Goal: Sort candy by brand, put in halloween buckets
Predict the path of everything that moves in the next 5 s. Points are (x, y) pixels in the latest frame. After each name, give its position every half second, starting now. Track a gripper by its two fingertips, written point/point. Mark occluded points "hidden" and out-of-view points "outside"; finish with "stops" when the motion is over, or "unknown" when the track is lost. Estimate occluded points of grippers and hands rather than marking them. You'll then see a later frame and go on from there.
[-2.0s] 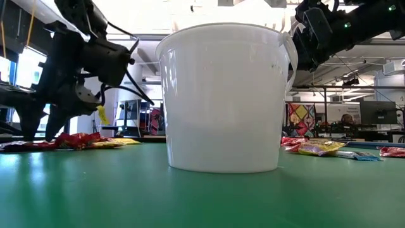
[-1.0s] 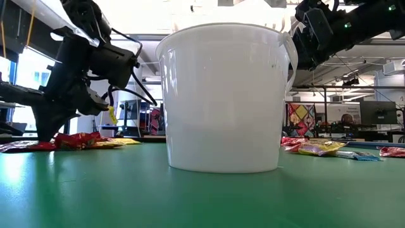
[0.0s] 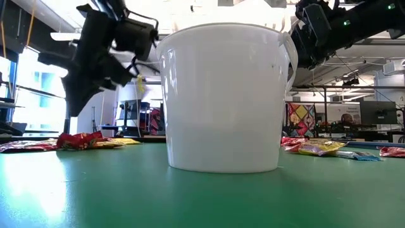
flat silvery candy packet: (56, 142) (56, 142) (56, 142) (56, 143) (57, 142) (68, 135) (94, 116) hidden hidden hidden hidden
robot's left gripper: (73, 117)/(71, 117) (65, 131)/(52, 131) (65, 141)/(52, 142) (68, 148)/(55, 149) (70, 147)/(66, 148) (77, 138)/(77, 138) (107, 114)/(107, 114) (165, 70)/(165, 70) (210, 68)/(210, 68) (217, 102)/(217, 102) (215, 95)/(217, 94)
robot's right gripper: (265, 60)/(266, 64) (266, 62)/(267, 66) (266, 63)/(267, 66) (266, 63)/(267, 66) (266, 63)/(267, 66) (266, 63)/(267, 66) (265, 61)/(266, 64) (264, 60)/(266, 64) (262, 64)/(265, 67) (262, 69)/(265, 73) (257, 68)/(258, 69)

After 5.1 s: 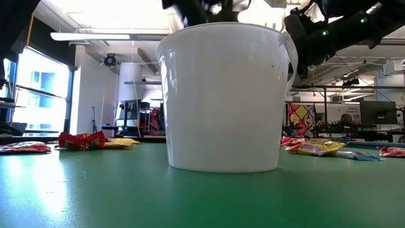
robot's left gripper: (229, 77)/(232, 75) (275, 6)/(278, 1) outside outside outside outside outside outside (158, 41)/(158, 41) (135, 97)/(137, 97) (126, 124)/(135, 125)
robot's right gripper: (258, 69)/(258, 69) (257, 64)/(257, 64) (256, 60)/(256, 60) (256, 60)/(256, 60) (258, 63)/(258, 63) (262, 73)/(262, 73) (257, 51)/(257, 51) (259, 51)/(259, 51) (264, 61)/(264, 61) (263, 64)/(266, 69) (263, 67)/(267, 71)

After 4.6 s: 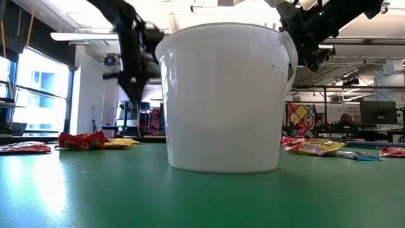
robot's left gripper: (134, 103)/(138, 104) (125, 125)/(135, 127) (119, 134)/(129, 136) (119, 141)/(128, 143) (120, 140)/(125, 141) (125, 132)/(126, 133) (135, 132)/(135, 132) (155, 108)/(155, 108) (142, 116)/(145, 116) (132, 131)/(138, 134) (127, 139)/(134, 143)

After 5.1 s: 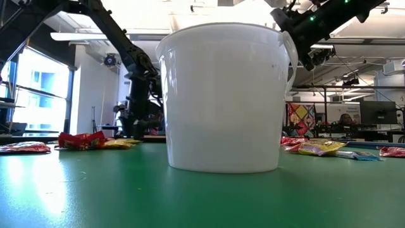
green and white candy packet: (129, 141) (128, 141) (135, 131) (163, 129) (156, 143) (156, 143) (156, 143) (156, 143) (155, 141) (155, 140) (150, 142)
robot's left gripper: (128, 138)/(134, 143) (133, 139)/(133, 139) (143, 125)/(143, 125) (159, 77)/(159, 77) (159, 84)/(161, 83) (149, 113)/(154, 111) (147, 126)/(155, 126) (145, 142)/(153, 143) (147, 147)/(150, 148) (146, 143)/(146, 143) (146, 110)/(146, 110)

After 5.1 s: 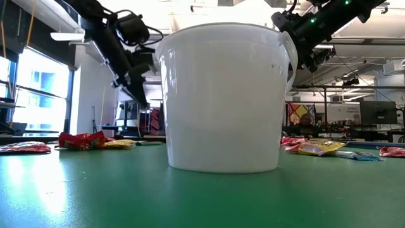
green and white candy packet: (149, 143) (149, 143) (150, 142) (152, 138) (151, 137) (153, 143) (153, 143) (153, 140) (153, 126) (153, 112) hidden
robot's left gripper: (146, 105)/(146, 105) (142, 124)/(142, 127) (142, 134)/(141, 140) (140, 141)/(141, 146) (136, 142)/(136, 143) (145, 126)/(145, 127) (134, 139)/(136, 145) (136, 146)/(138, 149) (138, 142)/(138, 142) (141, 110)/(141, 110) (144, 82)/(144, 82)

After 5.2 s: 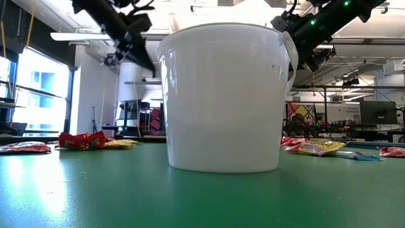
robot's left gripper: (154, 69)/(154, 69) (181, 53)/(181, 53) (203, 56)/(203, 56) (203, 78)/(203, 78) (198, 88)/(198, 88) (197, 94)/(197, 94) (210, 102)/(211, 102) (215, 92)/(218, 91) (231, 56)/(231, 56) (209, 41)/(209, 41) (170, 39)/(170, 39)
robot's right gripper: (261, 67)/(269, 74) (262, 68)/(270, 75) (262, 69)/(270, 76) (264, 71)/(272, 77) (264, 71)/(272, 77) (265, 74)/(273, 79) (264, 74)/(272, 80) (269, 82)/(277, 87) (270, 80)/(272, 83) (283, 82)/(283, 82) (317, 108)/(330, 115)

